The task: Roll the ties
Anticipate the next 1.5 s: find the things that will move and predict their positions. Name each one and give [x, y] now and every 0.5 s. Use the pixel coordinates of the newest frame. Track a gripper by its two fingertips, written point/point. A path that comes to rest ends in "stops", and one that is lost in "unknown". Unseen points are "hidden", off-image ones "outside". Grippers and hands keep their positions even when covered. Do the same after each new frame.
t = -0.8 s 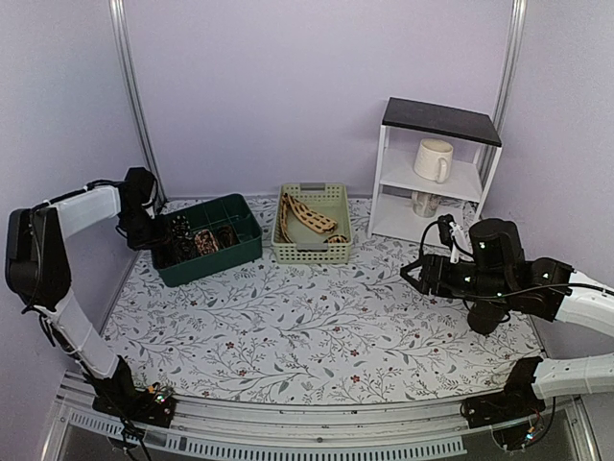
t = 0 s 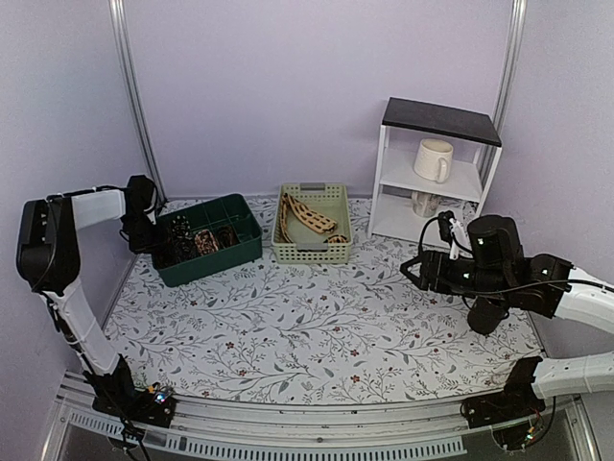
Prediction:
robot's left gripper: [158, 252]/[159, 252] [143, 208]/[157, 203] [175, 216]/[198, 210] [186, 225]/[203, 220]
robot's right gripper: [402, 267]/[420, 271] [404, 256]/[431, 262] [403, 237]/[438, 249] [393, 224]/[426, 239]

